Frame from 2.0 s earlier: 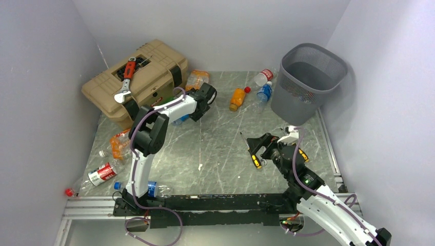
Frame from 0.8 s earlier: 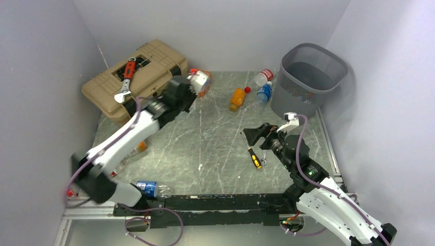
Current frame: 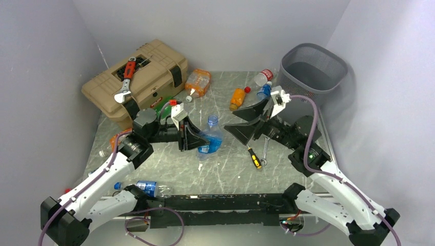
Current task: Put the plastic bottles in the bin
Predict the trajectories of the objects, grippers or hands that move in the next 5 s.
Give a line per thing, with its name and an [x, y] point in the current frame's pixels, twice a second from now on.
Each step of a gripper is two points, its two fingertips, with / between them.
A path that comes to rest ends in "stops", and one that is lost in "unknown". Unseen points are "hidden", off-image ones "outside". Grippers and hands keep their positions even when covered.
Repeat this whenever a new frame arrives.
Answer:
crumpled clear bottle with light blue label: [211, 138] [211, 139] [211, 139] [212, 139] [245, 108] [301, 55] [303, 59] [302, 67] hidden hidden hidden
robot's left gripper: [209, 139]/[210, 142] [209, 139]/[210, 143] [209, 140]/[210, 143] [208, 134]/[211, 150] [197, 123]/[206, 141] [190, 117]/[203, 133] [193, 122]/[205, 139] [195, 125]/[207, 141] [195, 125]/[207, 142] [194, 124]/[207, 139] [186, 121]/[202, 133]
robot's right gripper: [225, 125]/[233, 111] [203, 126]/[211, 113] [205, 122]/[210, 117] [206, 122]/[210, 117] [236, 90]/[244, 86] [318, 26]/[328, 29] [330, 28]/[337, 33] [312, 48]/[318, 52] [303, 60]/[320, 70] [298, 41]/[319, 52] [241, 94]/[261, 93]

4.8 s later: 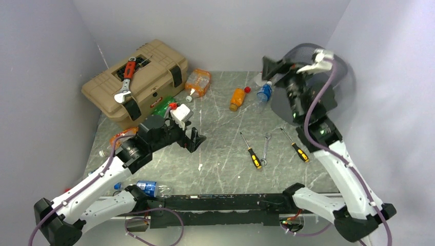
Pepsi bottle with blue cap: [144, 188] [144, 188] [144, 188] [144, 188] [144, 188] [144, 187] [142, 183] [142, 181] [150, 179] [185, 148] [216, 121]
robot's left gripper: [191, 123]/[206, 137] [173, 119]/[192, 128] [152, 132]/[174, 130] [134, 128]/[157, 127] [131, 129]/[155, 127] [132, 129]/[155, 127] [133, 129]/[156, 127] [133, 129]/[156, 127] [133, 129]/[156, 127] [136, 125]/[159, 123] [185, 113]/[200, 115]
robot's right gripper: [264, 56]/[287, 59] [232, 131]/[249, 129] [209, 161]/[222, 153] [167, 181]/[177, 165] [161, 190]/[168, 174] [161, 196]/[167, 180] [161, 196]/[167, 178] [159, 192]/[163, 173] [168, 188]/[171, 174] [197, 166]/[206, 156] [215, 145]/[227, 140]

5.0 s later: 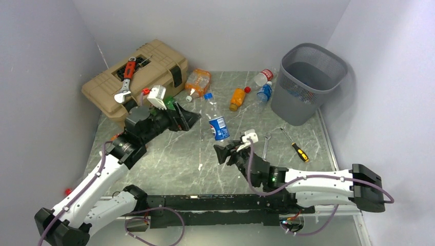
Pepsi bottle with blue cap: [217, 121] [214, 120] [210, 119] [207, 118] [203, 121] [195, 131] [195, 133] [195, 133] [195, 133] [201, 132] [228, 119]
robot's left gripper: [186, 114]/[200, 115] [207, 116]/[213, 121] [212, 119]/[215, 125] [215, 123]/[216, 125] [205, 111]/[209, 116] [195, 132]/[199, 139] [196, 131]/[201, 139] [196, 131]/[201, 139] [196, 131]/[201, 138] [192, 127]/[204, 145] [183, 118]/[199, 136]
robot's right gripper: [215, 144]/[227, 140] [210, 144]/[220, 139] [206, 145]/[216, 140] [203, 145]/[214, 139] [209, 146]/[227, 132] [223, 114]/[244, 102] [200, 111]/[215, 102] [194, 115]/[202, 110] [192, 117]/[201, 112] [197, 117]/[202, 114] [267, 64]/[276, 63]

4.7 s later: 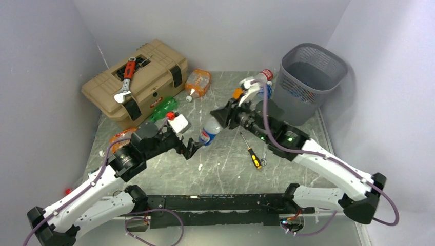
Pepsi bottle with blue cap: [211, 130] [244, 109] [278, 89] [311, 68] [322, 80] stops
robot's left gripper: [190, 125]/[203, 143] [183, 118]/[199, 134] [176, 116]/[194, 130] [172, 115]/[191, 128] [171, 116]/[190, 128] [170, 116]/[190, 127] [171, 115]/[190, 126] [172, 124]/[190, 133] [210, 106]/[225, 115] [222, 105]/[235, 113] [226, 104]/[237, 110]
robot's right gripper: [212, 110]/[218, 108] [313, 40]/[323, 43] [345, 38]/[352, 44] [327, 50]/[333, 56] [307, 36]/[324, 49] [249, 60]/[272, 59] [234, 124]/[253, 122] [235, 139]/[252, 138] [242, 133]/[258, 133] [246, 135]/[262, 135] [247, 136]/[263, 135]

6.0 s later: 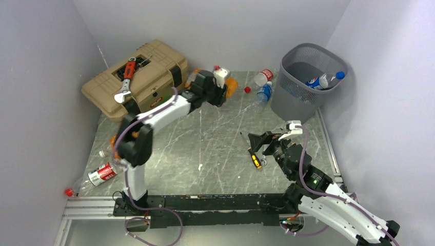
small orange bottle: [228, 89] [202, 105] [203, 120] [208, 130] [209, 133] [209, 134] [209, 135] [209, 135] [209, 136] [211, 150] [210, 158]
robot's left gripper: [219, 96]/[226, 100] [191, 107]/[199, 113] [193, 126]/[199, 132] [202, 136]/[206, 144] [203, 137]/[206, 146] [203, 138]/[206, 147] [202, 139]/[206, 148] [203, 139]/[206, 149] [204, 139]/[207, 149] [204, 148]/[206, 158] [204, 156]/[204, 166]
robot's right gripper: [249, 133]/[266, 133] [228, 133]/[244, 130] [225, 136]/[237, 130] [213, 128]/[221, 122] [203, 131]/[210, 125] [206, 133]/[213, 127] [205, 134]/[212, 128] [206, 134]/[212, 128] [210, 134]/[220, 123] [215, 142]/[228, 132] [214, 156]/[226, 146]

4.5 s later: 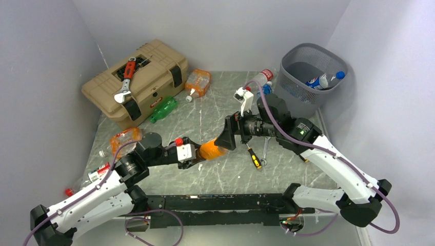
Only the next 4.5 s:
Pepsi bottle with blue cap: [323, 82] [323, 82] [323, 82] [323, 82] [323, 82] [323, 82] [323, 82] [324, 83] [318, 87] [311, 92]
small orange bottle: [211, 150] [210, 158] [210, 161] [211, 161] [242, 111] [266, 90] [283, 83] [300, 77] hidden hidden
robot's left gripper: [204, 148]/[206, 158] [204, 156]/[204, 166] [203, 155]/[203, 165] [203, 155]/[203, 165] [195, 133]/[202, 157] [178, 116]/[196, 133] [172, 116]/[191, 130] stops
robot's right gripper: [215, 142]/[228, 132] [214, 157]/[226, 146] [212, 172]/[223, 163] [213, 170]/[220, 164] [229, 128]/[240, 120] [288, 60]/[304, 66] [311, 46]/[323, 54] [301, 59]/[316, 70] [298, 54]/[314, 66] [257, 68]/[276, 72]

